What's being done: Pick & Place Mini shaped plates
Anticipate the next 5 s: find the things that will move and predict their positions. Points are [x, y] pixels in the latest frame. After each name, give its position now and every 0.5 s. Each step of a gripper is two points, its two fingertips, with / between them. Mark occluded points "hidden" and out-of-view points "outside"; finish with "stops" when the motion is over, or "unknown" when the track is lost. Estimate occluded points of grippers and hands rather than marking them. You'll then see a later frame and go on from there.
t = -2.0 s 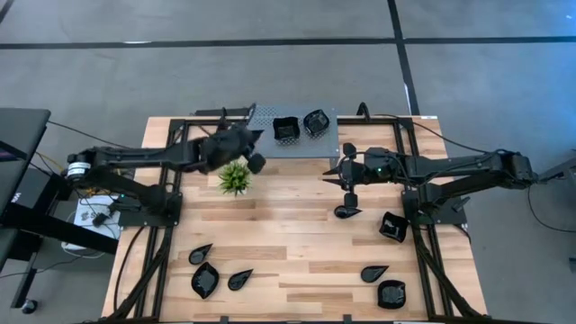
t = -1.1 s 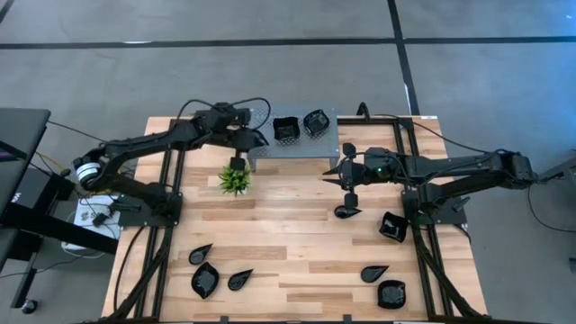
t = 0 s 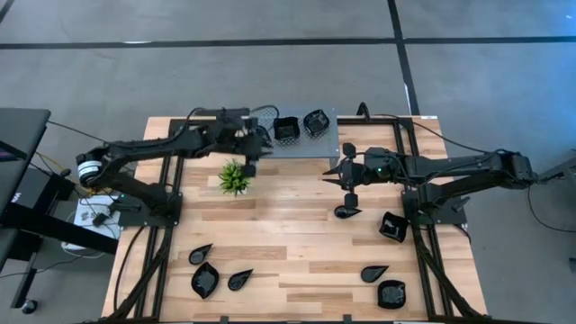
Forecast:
black teardrop mini plate: [239, 280] [239, 280] [239, 280] [239, 280] [239, 280] [242, 276] [252, 266] [266, 241] [258, 133] stops
robot's left gripper: [274, 150]/[274, 154] [266, 241]/[265, 245] [250, 268]/[251, 274] [244, 277]/[246, 282] [246, 274]/[248, 279] [242, 272]/[243, 278] [241, 277]/[241, 277] [271, 248]/[271, 248] [263, 139]/[263, 139] stops
robot's right gripper: [323, 179]/[323, 175] [323, 180]/[323, 175] [322, 179]/[322, 175] [318, 166]/[318, 161] [318, 166]/[318, 161] [318, 168]/[318, 163] [318, 168]/[318, 163] [318, 168]/[318, 163] [310, 178]/[310, 174] [311, 189]/[311, 185] [313, 192]/[312, 187]

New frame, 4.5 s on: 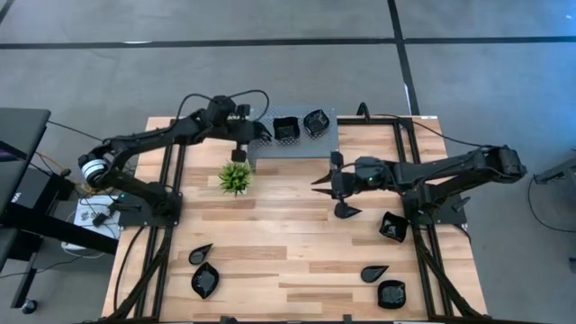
black teardrop mini plate: [200, 255] [200, 255] [200, 255] [200, 255] [200, 255] [200, 255] [200, 255] hidden [256, 212] [257, 178] [258, 131]
robot's left gripper: [263, 137]/[262, 137] [263, 140]/[263, 141] [269, 142]/[268, 147] [256, 203]/[256, 207] [204, 245]/[206, 248] [206, 250]/[208, 253] [201, 254]/[204, 257] [204, 253]/[205, 255] [242, 246]/[242, 246] [259, 159]/[259, 159] [258, 139]/[257, 139]
robot's right gripper: [311, 189]/[311, 185] [313, 192]/[312, 187] [313, 192]/[312, 187] [312, 191]/[312, 187] [312, 190]/[311, 186] [309, 165]/[309, 160] [309, 155]/[310, 150] [309, 155]/[310, 150] [309, 155]/[310, 150] [307, 160]/[307, 155] [306, 166]/[307, 162]

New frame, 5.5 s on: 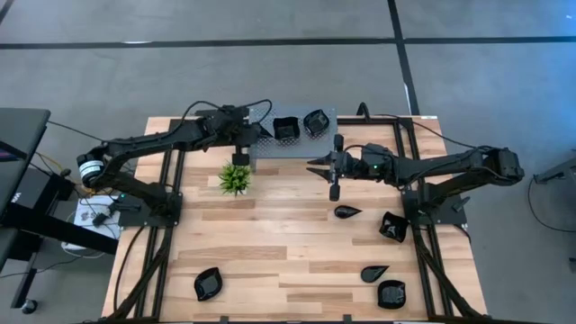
black teardrop mini plate: [347, 212] [347, 212] [347, 212] [347, 212] [347, 212] [347, 212] [347, 211] [309, 218] [301, 221] [292, 222] [284, 223]
robot's left gripper: [258, 136]/[258, 137] [264, 130]/[264, 136] [272, 201]/[271, 206] [267, 211]/[266, 216] [269, 202]/[268, 207] [269, 202]/[268, 206] [269, 201]/[269, 206] [275, 215]/[273, 220] [293, 223]/[292, 230] [290, 216]/[290, 222] [288, 222]/[288, 228]
robot's right gripper: [306, 168]/[307, 164] [306, 168]/[307, 164] [307, 171]/[307, 166] [311, 204]/[310, 198] [345, 221]/[344, 210] [351, 223]/[350, 213] [346, 217]/[346, 216] [311, 209]/[311, 209] [316, 217]/[316, 217] [304, 226]/[304, 226] [294, 229]/[294, 229]

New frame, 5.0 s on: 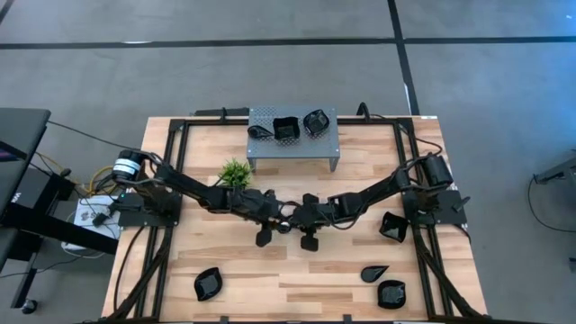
black teardrop mini plate: [284, 223] [284, 223] [286, 223] [287, 223] [286, 223] [264, 185] [252, 138] [253, 129] [254, 129] stops
robot's left gripper: [288, 222]/[288, 228] [284, 226]/[284, 231] [288, 227]/[289, 233] [288, 227]/[289, 232] [287, 229]/[287, 230] [263, 201]/[263, 202] [245, 141]/[245, 142] [250, 134]/[250, 134] [251, 136]/[251, 136] [258, 139]/[258, 141] [257, 133]/[257, 135]
robot's right gripper: [294, 229]/[294, 229] [288, 226]/[288, 226] [303, 187]/[303, 187] [307, 185]/[307, 185] [307, 185]/[307, 185] [307, 184]/[307, 184] [307, 181]/[307, 181] stops

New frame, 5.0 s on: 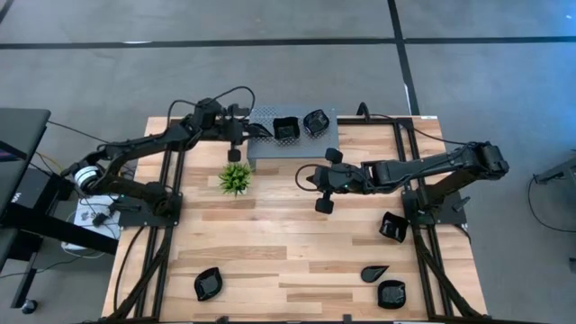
robot's left gripper: [258, 134]/[258, 137] [274, 179]/[273, 184] [269, 226]/[266, 231] [262, 241]/[259, 246] [260, 247]/[256, 252] [260, 246]/[256, 252] [260, 246]/[256, 252] [262, 248]/[259, 253] [285, 229]/[283, 234] [287, 212]/[285, 220] [287, 212]/[285, 221]
robot's right gripper: [307, 180]/[307, 180] [306, 186]/[306, 185] [309, 213]/[311, 206] [348, 273]/[348, 265] [371, 283]/[373, 275] [374, 283]/[375, 276] [356, 272]/[357, 271] [316, 241]/[316, 241] [296, 221]/[296, 221] [302, 207]/[302, 207] [299, 209]/[299, 204]

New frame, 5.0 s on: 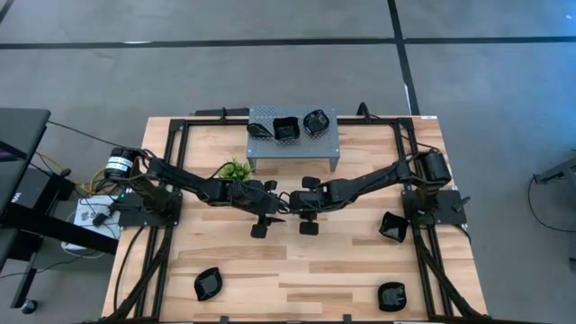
black teardrop mini plate: hidden [301, 202] [301, 202] [301, 202] [301, 202] [300, 201] [288, 180] [272, 151] [260, 128] stops
robot's left gripper: [287, 212]/[285, 221] [289, 214]/[286, 223] [303, 205]/[301, 213] [306, 204]/[305, 212] [303, 203]/[303, 208] [301, 208]/[301, 208] [271, 169]/[271, 169] [254, 132]/[254, 133] [260, 134]/[260, 134] [262, 132]/[263, 136] [283, 182]/[282, 187]
robot's right gripper: [299, 209]/[299, 204] [320, 185]/[322, 180] [335, 192]/[336, 187] [338, 191]/[338, 186] [338, 192]/[338, 186] [338, 192]/[338, 186] [338, 192]/[338, 186] [338, 191]/[338, 186] [338, 191]/[338, 186] [338, 191]/[338, 186] [337, 183]/[337, 177]

